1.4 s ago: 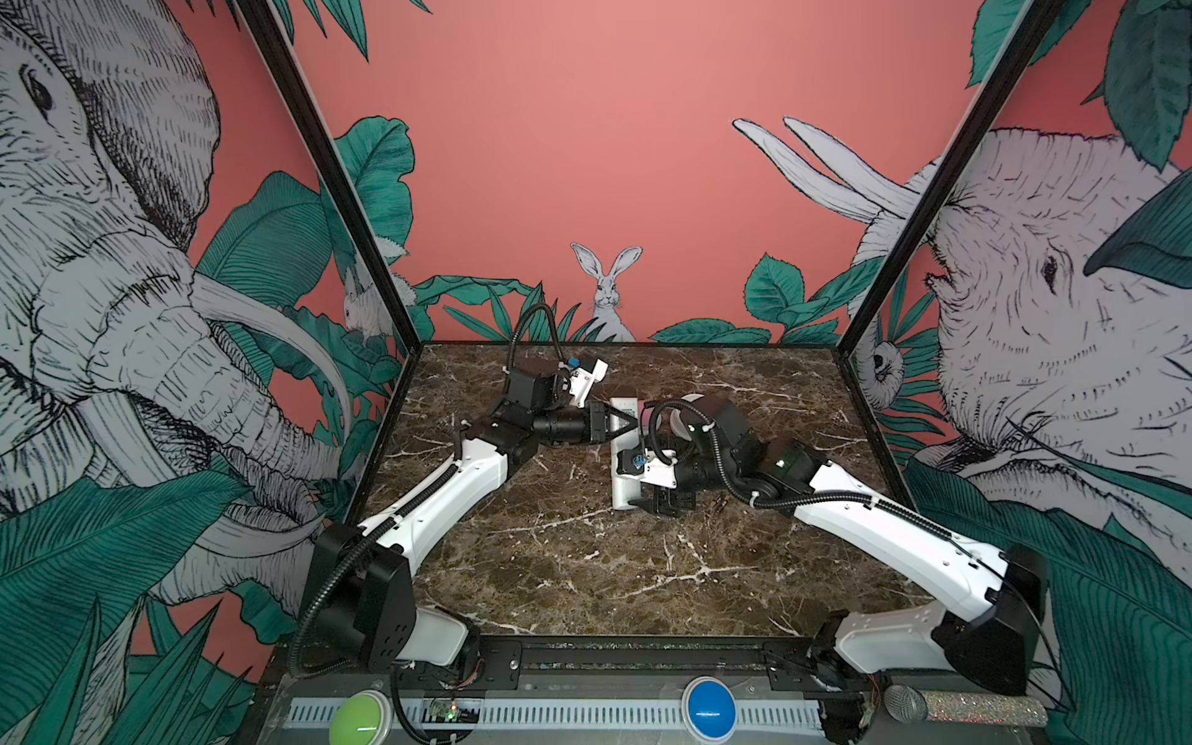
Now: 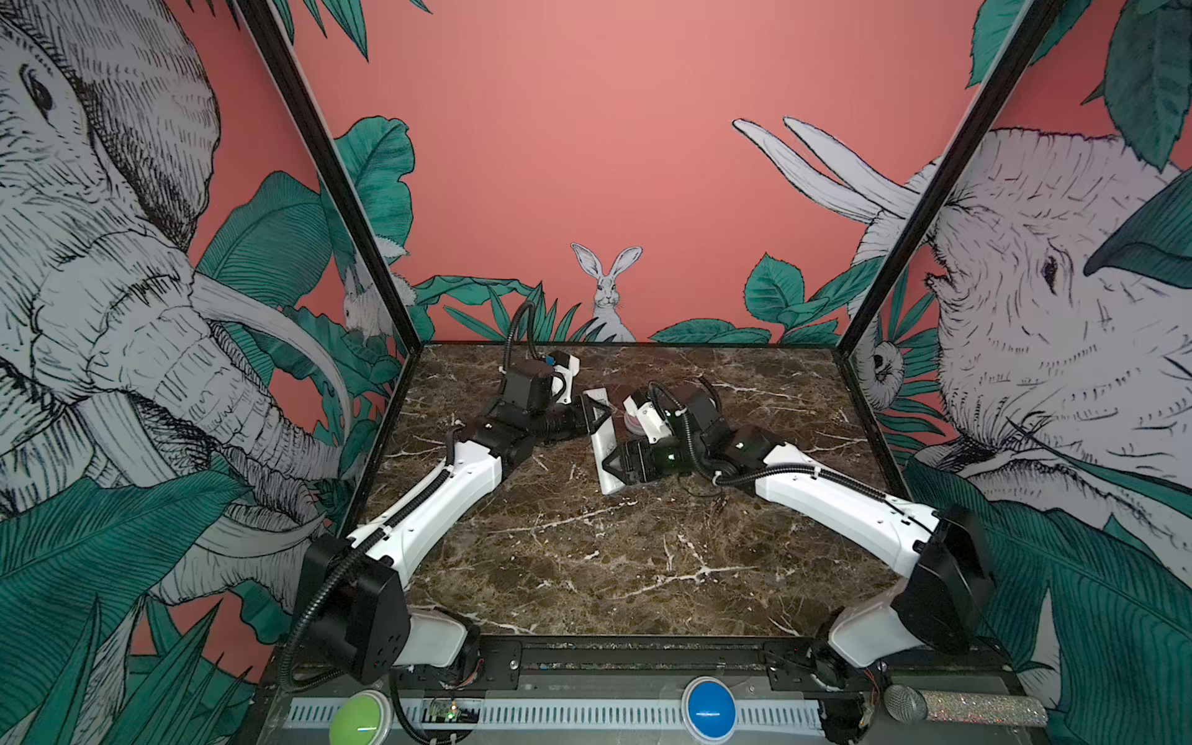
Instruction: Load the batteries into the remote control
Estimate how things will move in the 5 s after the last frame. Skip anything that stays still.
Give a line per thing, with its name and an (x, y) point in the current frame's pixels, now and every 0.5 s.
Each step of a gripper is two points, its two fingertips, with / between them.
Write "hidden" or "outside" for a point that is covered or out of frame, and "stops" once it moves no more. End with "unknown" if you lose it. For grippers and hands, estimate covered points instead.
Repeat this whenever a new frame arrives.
robot's right gripper: (604, 464)/(630, 459) (605, 457)/(624, 454) (605, 458)/(619, 455) (606, 458)/(617, 456) (607, 458)/(615, 456) (608, 458)/(615, 456) (609, 456)/(616, 455) (613, 456)/(619, 454) (607, 454)/(618, 450) (610, 455)/(623, 450) (647, 457)/(666, 453)

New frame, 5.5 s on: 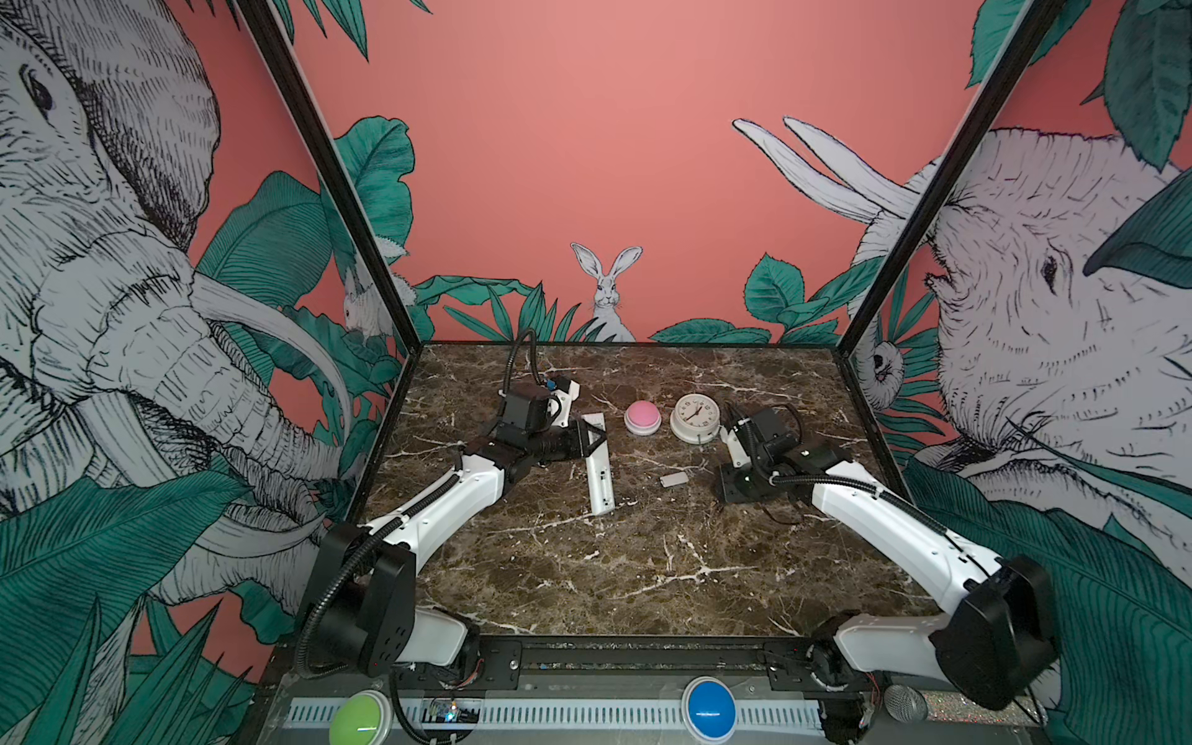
white remote control: (598, 464) (604, 468) (609, 471) (610, 471) (611, 471) (611, 471) (611, 474) (611, 475) (610, 485) (609, 496) (611, 499)
robot's left gripper: (600, 436)/(606, 435) (605, 444)/(610, 443) (611, 446)/(615, 444) (614, 443)/(618, 442) (614, 445)/(618, 444) (614, 445)/(618, 444) (614, 446)/(618, 445) (613, 448)/(617, 446) (610, 461)/(614, 459) (610, 471)/(614, 469) (612, 473)/(616, 472)
robot's right gripper: (712, 488)/(734, 487) (723, 494)/(739, 496) (719, 499)/(733, 500) (719, 499)/(731, 501) (720, 500)/(732, 502) (721, 503)/(732, 505) (726, 505)/(729, 505) (715, 538)/(718, 537) (695, 545)/(698, 545) stops

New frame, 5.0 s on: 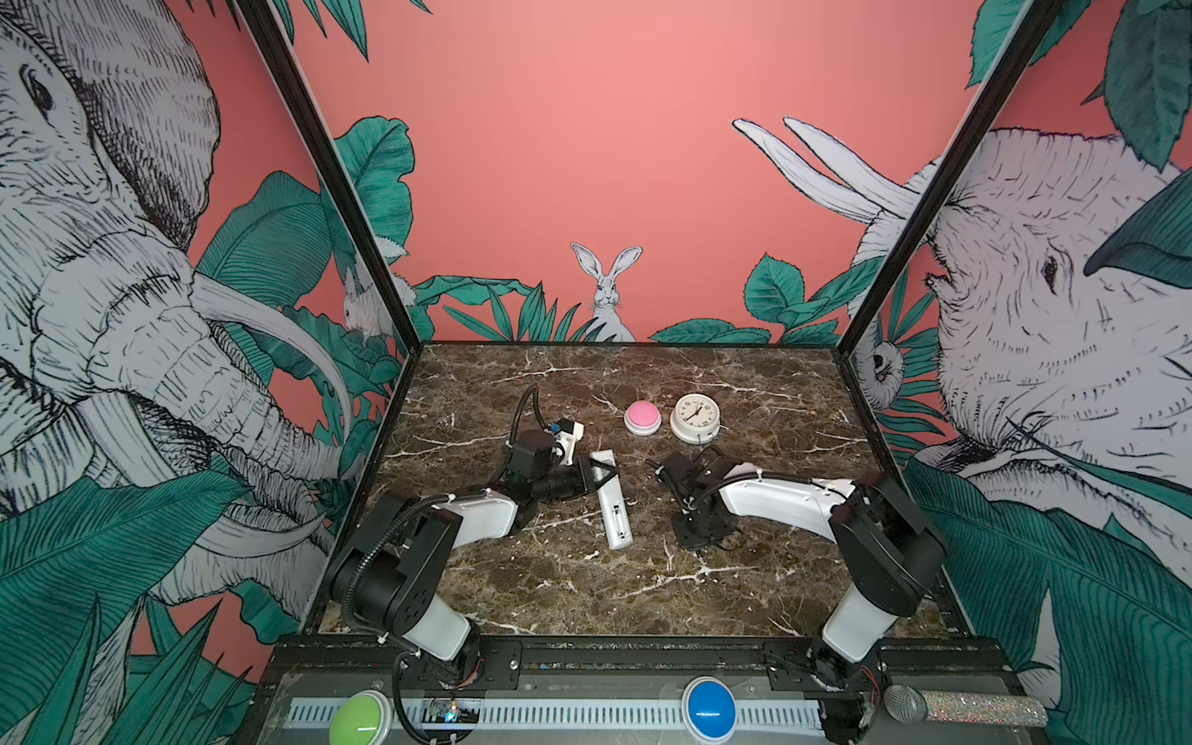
white remote control: (611, 499) (611, 499) (611, 498) (613, 495) (613, 492) (613, 484) (614, 478) stops
small black battery: hidden hidden hidden hidden hidden (665, 507) (650, 504) (637, 500) (632, 496) stops
robot's left gripper: (612, 474)/(616, 472) (612, 474)/(616, 472) (614, 472)/(618, 470) (614, 470)/(618, 468) (612, 468)/(617, 466) (610, 458)/(615, 456) (612, 452)/(616, 450) stops
robot's right gripper: (690, 543)/(698, 541) (690, 542)/(695, 541) (690, 542)/(693, 541) (679, 519)/(681, 518) (675, 501)/(678, 500) (657, 488)/(660, 487) (632, 486)/(634, 486) (626, 482)/(628, 481) stops

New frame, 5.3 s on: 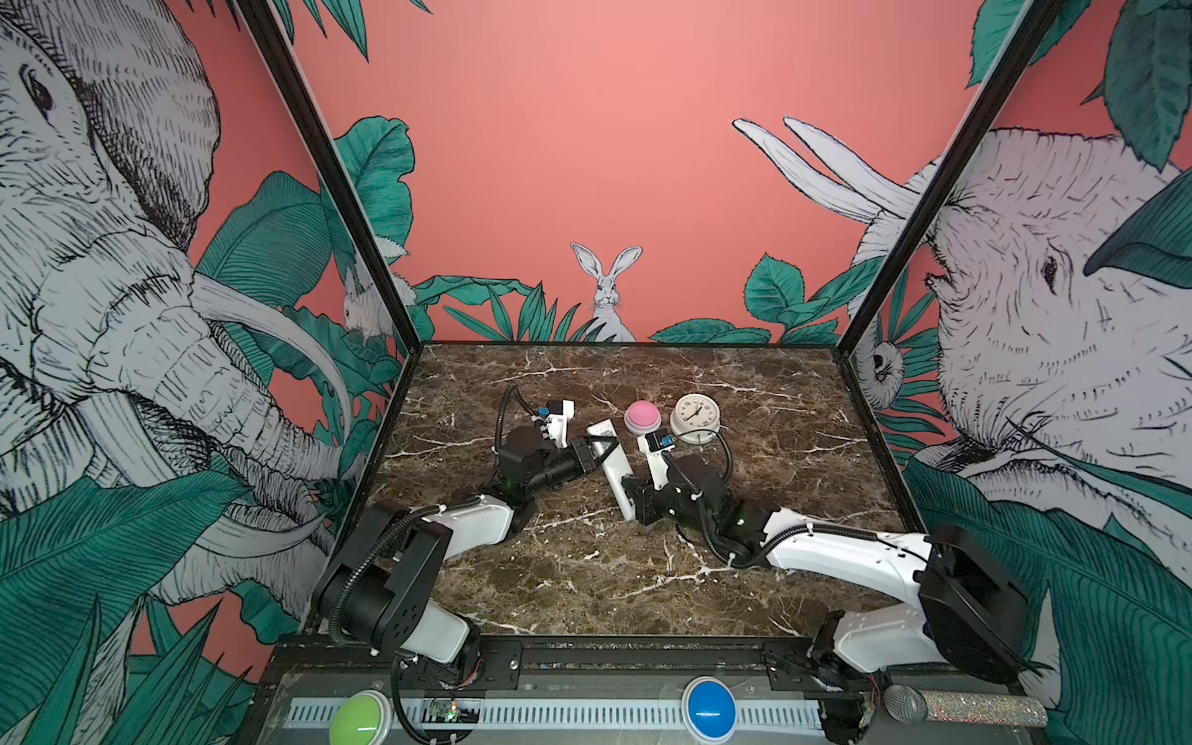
robot's right gripper: (623, 483)/(625, 482) (620, 485)/(625, 483) (619, 485)/(626, 483) (618, 488)/(631, 482) (627, 491)/(643, 482) (642, 494)/(658, 477) (645, 506)/(655, 484) (641, 507)/(653, 473) (638, 507)/(648, 464) (634, 495)/(638, 462) (630, 502)/(631, 478)

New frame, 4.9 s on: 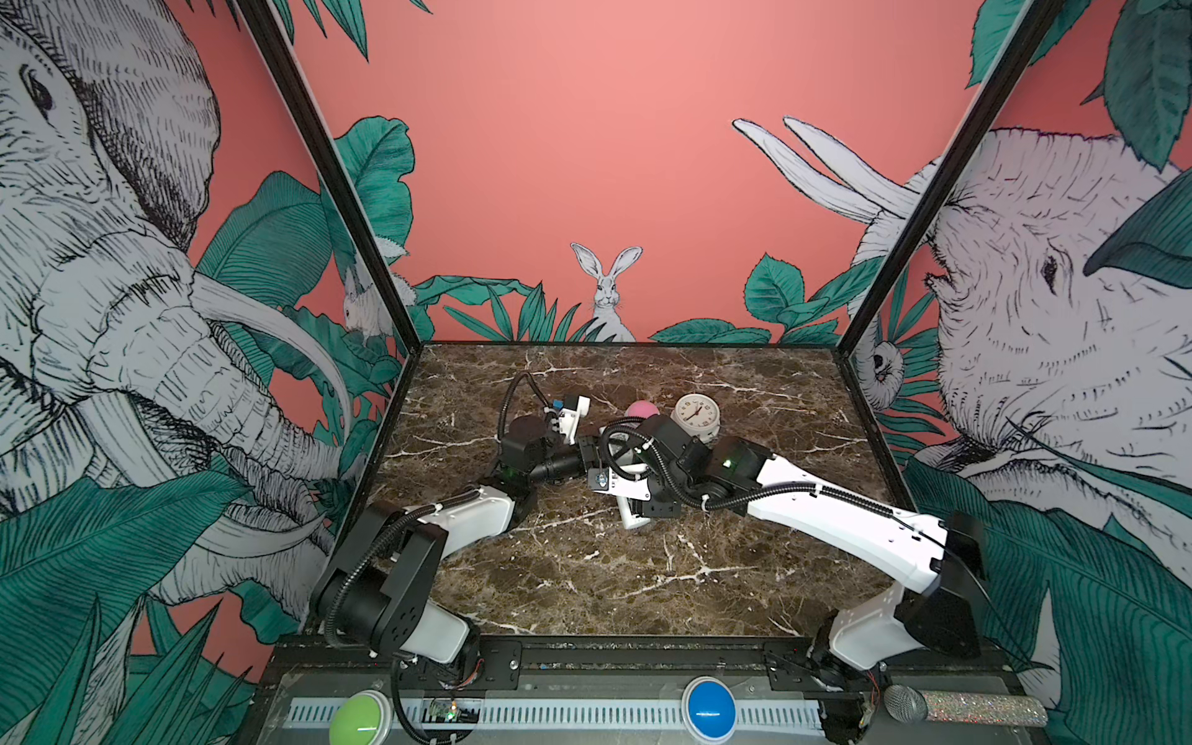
robot's right gripper: (631, 502)/(632, 475) (629, 501)/(629, 485) (629, 500)/(630, 489) (629, 499)/(629, 490) (628, 499)/(628, 491) (626, 498)/(626, 493) (626, 498)/(627, 492) (630, 496)/(631, 481) (634, 497)/(641, 470) (656, 479)/(674, 452) (683, 473)/(708, 451)

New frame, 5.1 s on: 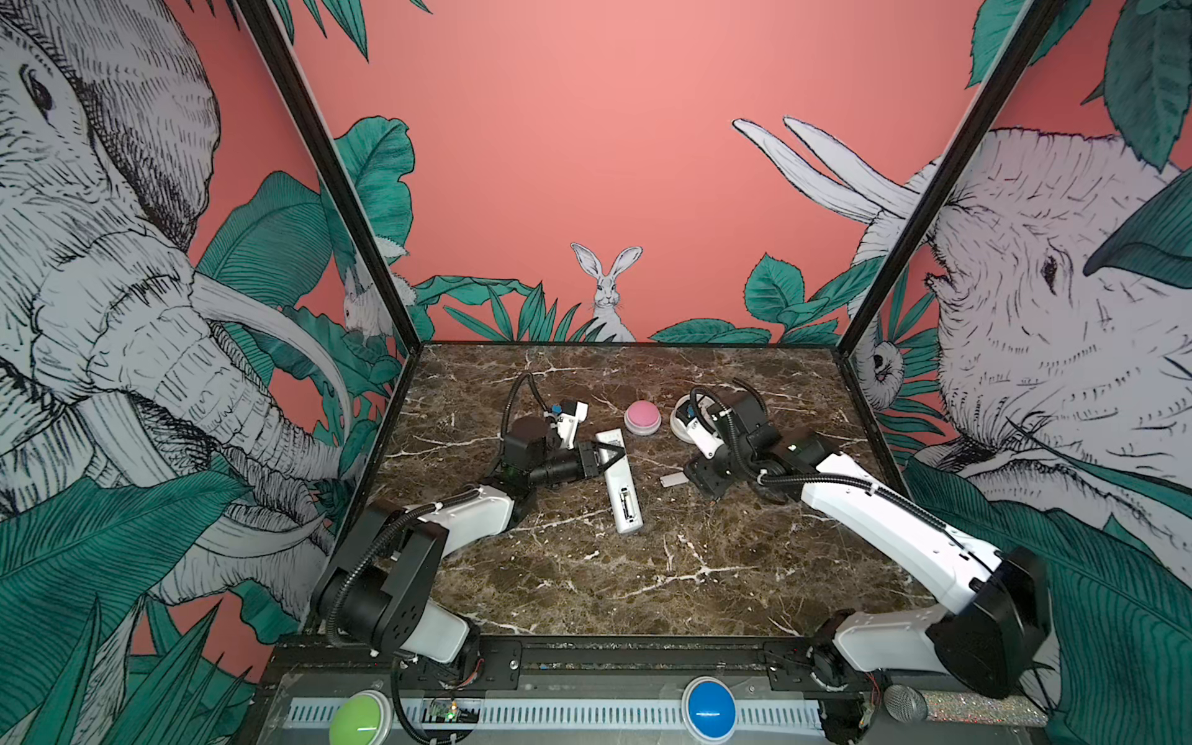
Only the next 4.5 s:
robot's right gripper: (684, 472)/(709, 452) (687, 484)/(713, 471) (688, 492)/(714, 483) (688, 494)/(714, 487) (690, 495)/(716, 488) (693, 500)/(719, 493) (698, 507)/(725, 500) (707, 513)/(731, 506) stops

